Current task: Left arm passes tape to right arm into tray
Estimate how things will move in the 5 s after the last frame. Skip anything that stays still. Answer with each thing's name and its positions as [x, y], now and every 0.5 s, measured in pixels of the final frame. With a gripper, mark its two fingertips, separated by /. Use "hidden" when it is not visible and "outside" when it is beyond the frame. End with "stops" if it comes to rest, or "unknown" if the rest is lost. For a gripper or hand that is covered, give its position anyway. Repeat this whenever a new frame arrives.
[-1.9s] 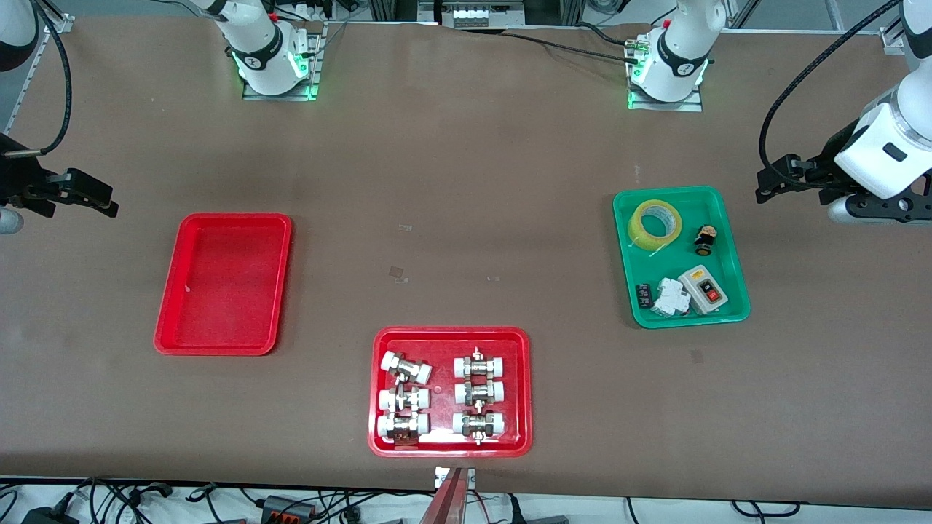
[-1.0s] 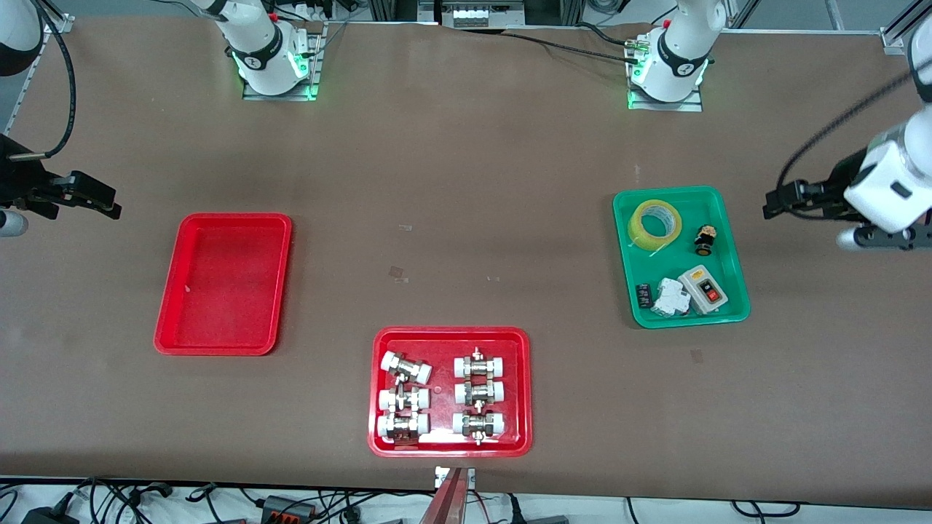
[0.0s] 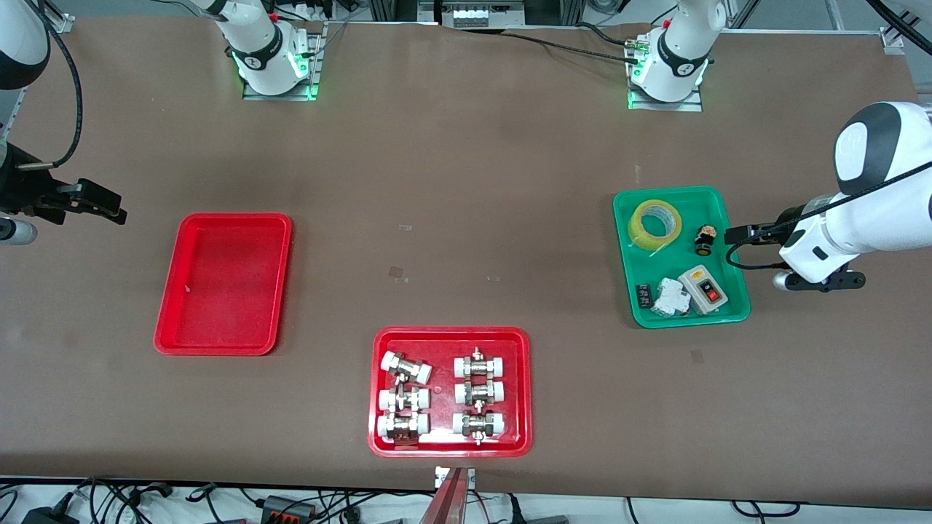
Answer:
yellow tape roll: [654, 224] [654, 224] [654, 224] [654, 224] [654, 224] [653, 225] [632, 246] [586, 280] [516, 319] [466, 321] [430, 291]
robot's left gripper: [726, 240]/[771, 238] [713, 237]/[756, 235] [686, 236]/[723, 233] [661, 225]/[697, 220] [656, 221]/[684, 215] [669, 221]/[677, 219] [664, 232]/[673, 231] [592, 268]/[601, 267] [524, 323]/[532, 322] [480, 317]/[489, 317] [445, 291]/[454, 294]
robot's right gripper: [65, 219]/[121, 219] [66, 220]/[122, 220] [66, 221]/[122, 221] [67, 221]/[123, 221] [68, 220]/[124, 220] [68, 220]/[124, 220] [64, 223]/[121, 224] [85, 225]/[136, 225] [190, 245]/[224, 238] [309, 269]/[334, 245] [363, 295]/[379, 262]

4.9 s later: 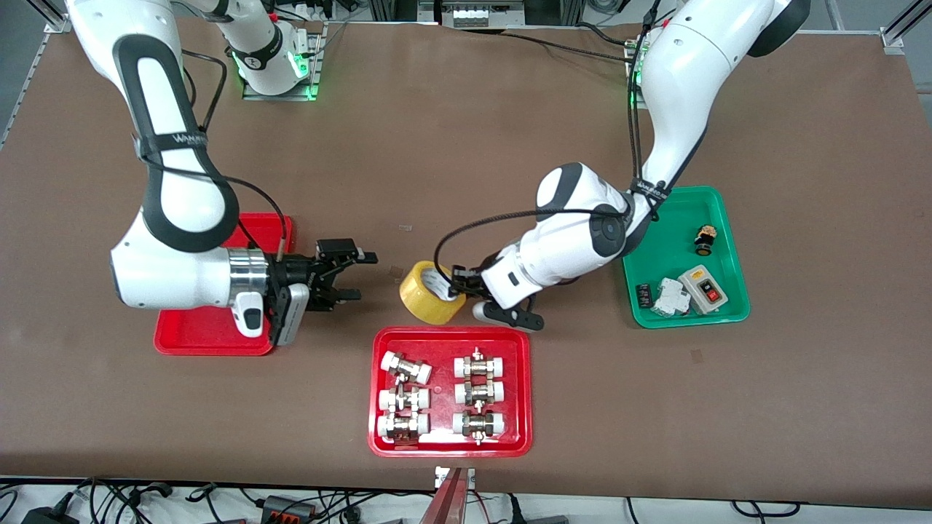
robot's left gripper: [449, 294]/[457, 296] [434, 285]/[443, 289] [435, 285]/[443, 288] [435, 286]/[443, 289] [435, 286]/[444, 289] [436, 286]/[444, 289] [435, 286]/[444, 289] [435, 286]/[444, 290] [436, 287]/[444, 290] [440, 296]/[462, 306] [566, 309]/[612, 323]
robot's right gripper: [359, 292]/[375, 259] [384, 305]/[399, 270] [386, 304]/[402, 269] [384, 298]/[404, 266] [391, 288]/[414, 259] [389, 288]/[413, 258] [390, 288]/[414, 259] [393, 286]/[416, 260] [396, 285]/[410, 269] stops

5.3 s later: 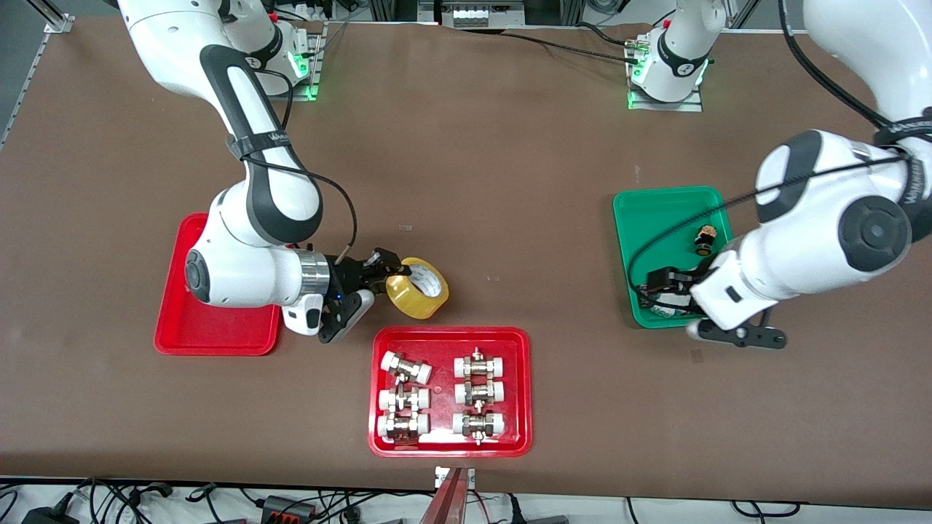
yellow tape roll: [418, 288] [329, 304] [233, 294] [234, 279] [242, 282] [241, 285] [240, 287] [237, 292] [233, 301] stops
robot's left gripper: [650, 290]/[700, 297] [710, 262]/[766, 254] [726, 230]/[782, 219] [736, 210]/[790, 196] [729, 207]/[784, 197] [729, 198]/[786, 198] stops
robot's right gripper: [392, 287]/[407, 272] [302, 307]/[317, 300] [203, 279]/[213, 280] [215, 270]/[222, 270] [215, 275]/[224, 273] [219, 279]/[229, 275] [214, 285]/[229, 278] [202, 294]/[221, 283] [172, 297]/[200, 281] [103, 264]/[151, 260] [72, 243]/[128, 242]

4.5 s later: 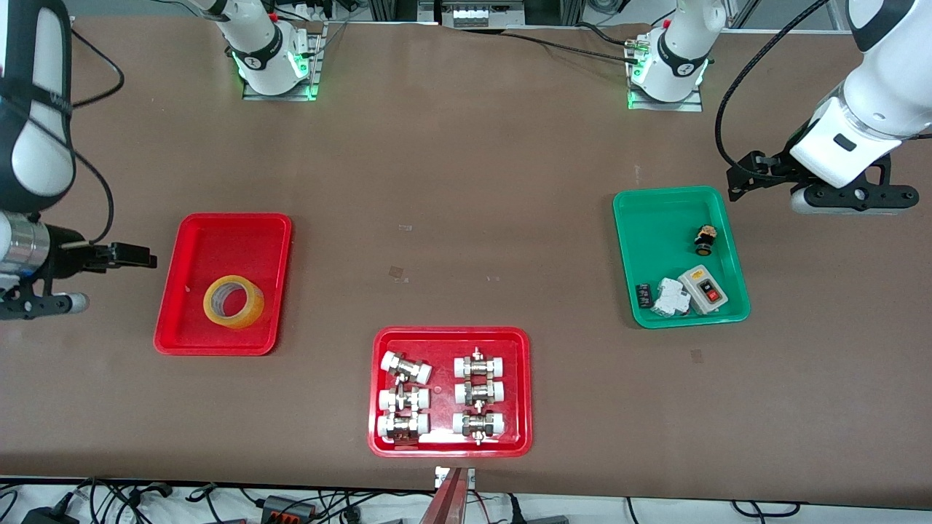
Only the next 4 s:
robot's right gripper: [105, 266]/[152, 262] [75, 244]/[131, 243] [44, 242]/[101, 244] [33, 240]/[93, 242] [51, 194]/[108, 195] [59, 194]/[115, 195] stops

